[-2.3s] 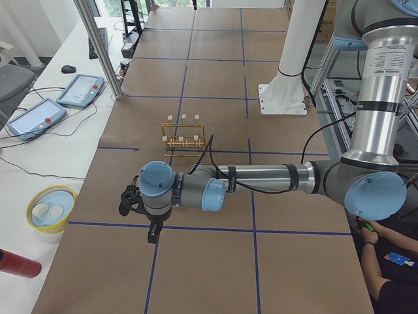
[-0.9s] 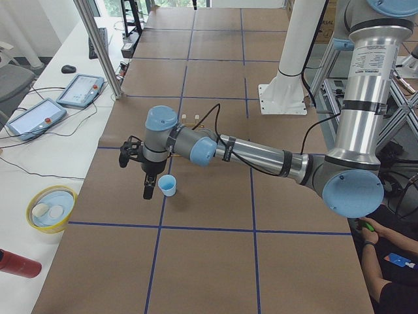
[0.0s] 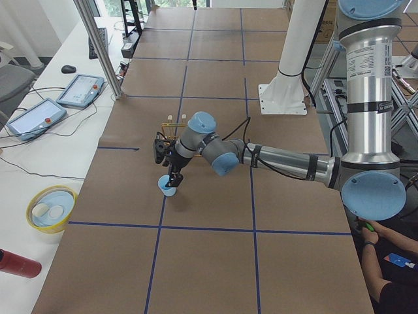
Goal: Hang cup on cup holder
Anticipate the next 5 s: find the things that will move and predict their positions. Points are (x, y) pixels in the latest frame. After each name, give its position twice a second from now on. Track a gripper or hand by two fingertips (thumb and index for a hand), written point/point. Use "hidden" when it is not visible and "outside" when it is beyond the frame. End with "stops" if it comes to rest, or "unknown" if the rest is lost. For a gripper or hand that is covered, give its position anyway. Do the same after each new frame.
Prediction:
robot's left gripper: (167, 186)/(165, 167) (173, 181)/(168, 163) (178, 184)/(172, 168) (181, 184)/(174, 168) (183, 185)/(175, 170) (185, 187)/(177, 172) (184, 187)/(176, 172) (180, 189)/(172, 174) (178, 191)/(170, 176) (176, 191)/(168, 177) (175, 193)/(167, 179)

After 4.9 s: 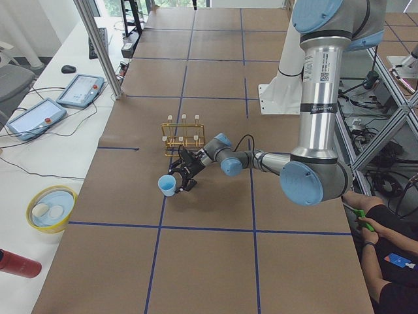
light blue cup: (167, 185) (167, 186) (167, 186) (167, 187) (167, 188) (167, 189) (167, 190) (167, 191) (163, 193) (146, 187) (134, 174)
robot's left gripper: (175, 192)/(167, 178) (175, 196)/(167, 182) (175, 197)/(168, 183) (177, 198)/(169, 184) (177, 199)/(169, 186) (176, 201)/(168, 187) (174, 201)/(166, 188) (173, 202)/(165, 189) (168, 203)/(162, 193) (154, 200)/(149, 190) (129, 183)/(127, 169)

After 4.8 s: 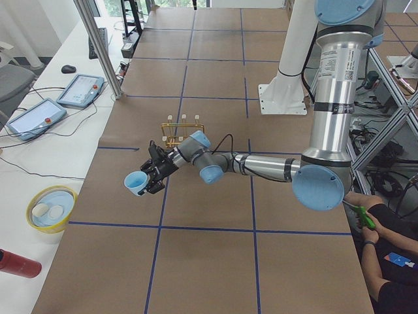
light blue cup: (137, 183) (129, 162) (122, 140) (131, 131) (140, 122) (149, 115) (162, 117) (175, 122) (184, 125) (187, 124) (190, 123)
human hand on the left: (370, 226)/(362, 222) (370, 227)/(362, 224) (370, 228)/(362, 225) (368, 230)/(360, 227) (367, 231)/(359, 229) (365, 232)/(357, 230) (365, 229)/(356, 227) stops
human hand on the right: (365, 213)/(359, 219) (364, 212)/(355, 220) (363, 211)/(351, 221) (361, 218)/(352, 223) (359, 226)/(352, 225) (357, 233)/(352, 227) (361, 233)/(357, 227) (359, 235)/(356, 227) (357, 236)/(355, 228) (359, 236)/(356, 228) (360, 235)/(357, 229)
robot's left gripper: (139, 194)/(136, 182) (122, 168)/(120, 153) (124, 146)/(120, 130) (131, 126)/(125, 113) (138, 115)/(130, 107) (151, 113)/(142, 110) (164, 112)/(156, 114) (176, 115)/(169, 121) (186, 120)/(182, 128) (188, 118)/(184, 125) (188, 117)/(184, 125)

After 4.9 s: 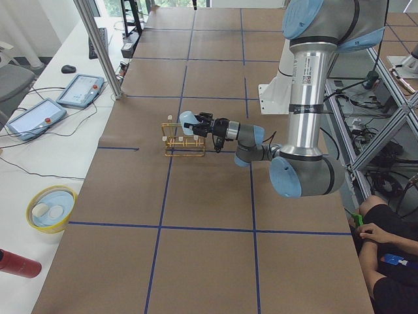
light blue cup: (189, 123) (190, 124) (191, 126) (192, 127) (192, 129) (193, 132) (197, 138) (198, 142) stops
human hand on the left: (366, 230)/(359, 227) (365, 230)/(358, 227) (364, 230)/(356, 228) (366, 227)/(357, 226) (368, 224)/(360, 223) (370, 222)/(361, 222) stops
human hand on the right: (361, 235)/(357, 229) (360, 235)/(356, 229) (360, 236)/(355, 229) (361, 229)/(353, 227) (362, 219)/(352, 224) (362, 212)/(351, 222) stops
robot's left gripper: (188, 117)/(184, 125) (189, 119)/(185, 126) (190, 120)/(186, 127) (190, 122)/(186, 129) (190, 124)/(187, 131) (191, 124)/(187, 131) (191, 125)/(187, 132) (193, 123)/(188, 133) (194, 116)/(188, 126) (190, 113)/(183, 119) (183, 119)/(176, 118)

